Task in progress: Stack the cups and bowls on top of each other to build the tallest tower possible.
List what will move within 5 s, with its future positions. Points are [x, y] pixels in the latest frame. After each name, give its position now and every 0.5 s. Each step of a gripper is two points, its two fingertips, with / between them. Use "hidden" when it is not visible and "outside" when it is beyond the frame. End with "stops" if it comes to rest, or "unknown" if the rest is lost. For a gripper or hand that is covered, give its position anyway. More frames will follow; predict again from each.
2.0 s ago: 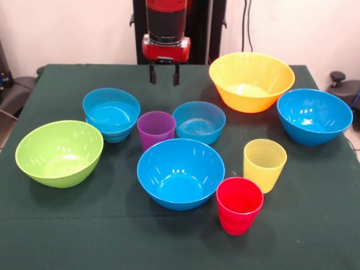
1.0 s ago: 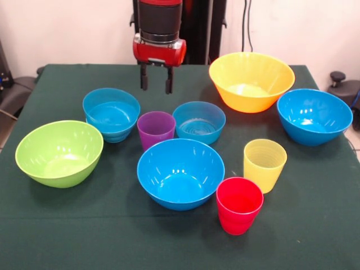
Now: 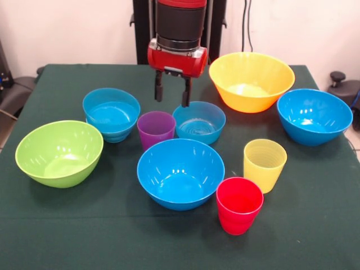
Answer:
large blue bowl: [181, 174] [181, 174] [181, 174] [181, 174] [181, 174] [174, 175] [169, 174] [164, 173] stops
gripper: [184, 106]/[165, 102] [188, 109]/[168, 104] [172, 126]/[150, 120] [164, 144]/[142, 138] [166, 168]/[145, 162] [172, 177]/[153, 171] [175, 180]/[156, 174] [164, 179]/[146, 173] [158, 172]/[138, 166] [155, 164]/[135, 157] [155, 161]/[135, 155]

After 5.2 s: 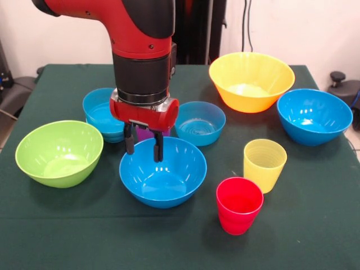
gripper: [156, 161]/[135, 154] [150, 159]/[130, 153] [140, 156]/[120, 150] [138, 153]/[118, 147] [140, 153]/[121, 148] [143, 156]/[123, 150] [149, 163]/[130, 158] [155, 170]/[136, 165] [156, 176]/[137, 171] [150, 179]/[132, 173] [149, 179]/[131, 174]

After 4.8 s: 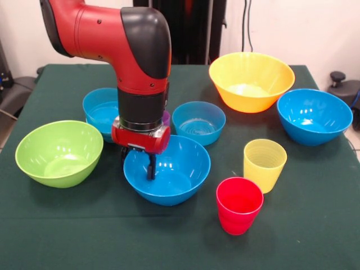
large blue bowl: [167, 170] [167, 170] [169, 170] [171, 169] [174, 163] [177, 156] [177, 150] [176, 138] [175, 116] [176, 102] [183, 93]
purple cup: [152, 129] [152, 129] [152, 129] hidden hidden hidden hidden hidden hidden [152, 112] [153, 110]
gripper: [149, 179]/[131, 174] [149, 179]/[130, 174] [148, 179]/[130, 174] [141, 172]/[137, 171] [139, 162]/[139, 162] [144, 154]/[144, 154] [145, 148]/[145, 148] [145, 138]/[145, 138] [144, 116]/[144, 116] [144, 101]/[144, 101] [151, 93]/[151, 93]

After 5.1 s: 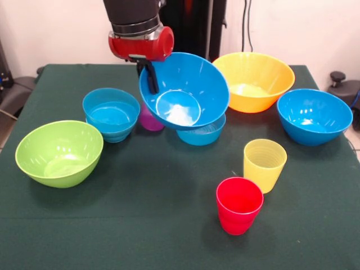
large blue bowl: [184, 91] [186, 89] [174, 84] [143, 78] [120, 77] [120, 80] [128, 84] [131, 85] [132, 85] [129, 86] [118, 80]
purple cup: [154, 110] [160, 110] [164, 110] stops
translucent blue bowl: [111, 110] [111, 110] [111, 110] [111, 110] [111, 110] [113, 110] [119, 106] [122, 103] [124, 101] [121, 105] [112, 111]
small ribbed light blue bowl: [112, 123] [112, 123] [112, 123] [112, 123] [112, 123] [113, 123] [116, 121] [119, 119] [120, 118] [118, 120] [113, 124]
gripper: [152, 93]/[152, 93] [157, 93]/[157, 93] [146, 88]/[146, 88] [119, 81]/[119, 81] [96, 78]/[96, 78] [97, 81]/[97, 81] [106, 86]/[106, 86] [108, 87]/[108, 87] [108, 87]/[108, 87] [106, 87]/[106, 87] [96, 83]/[96, 83]

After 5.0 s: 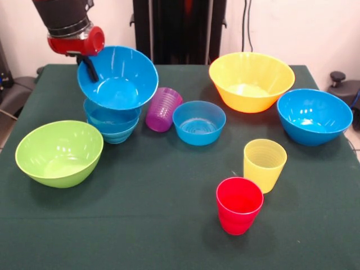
large blue bowl: [118, 80] [104, 74] [101, 76] [102, 76] [102, 78] [101, 81] [100, 85] [107, 90] [119, 91] [132, 87] [134, 86]
gripper: [95, 83]/[95, 83] [81, 77]/[81, 77] [78, 77]/[78, 77] [79, 78]/[79, 78] [77, 80]/[77, 80] [76, 83]/[76, 83] [74, 86]/[74, 86] [80, 92]/[80, 92] [94, 94]/[94, 94] [108, 89]/[108, 89] [110, 88]/[110, 88]

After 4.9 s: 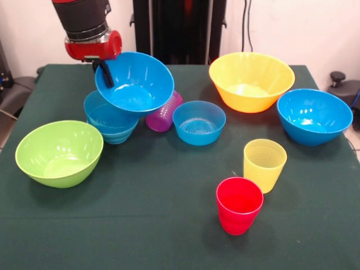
large blue bowl: [134, 86] [132, 85] [125, 85] [117, 83] [115, 84] [114, 86] [114, 86] [114, 85] [119, 86] [121, 88] [121, 91]
gripper: [110, 88]/[110, 88] [108, 87]/[108, 87] [102, 86]/[102, 86] [93, 84]/[93, 84] [94, 85]/[94, 85] [93, 85]/[93, 85] [93, 86]/[93, 86] [92, 85]/[92, 85] [96, 87]/[96, 87] [97, 91]/[97, 91] [96, 91]/[96, 91]

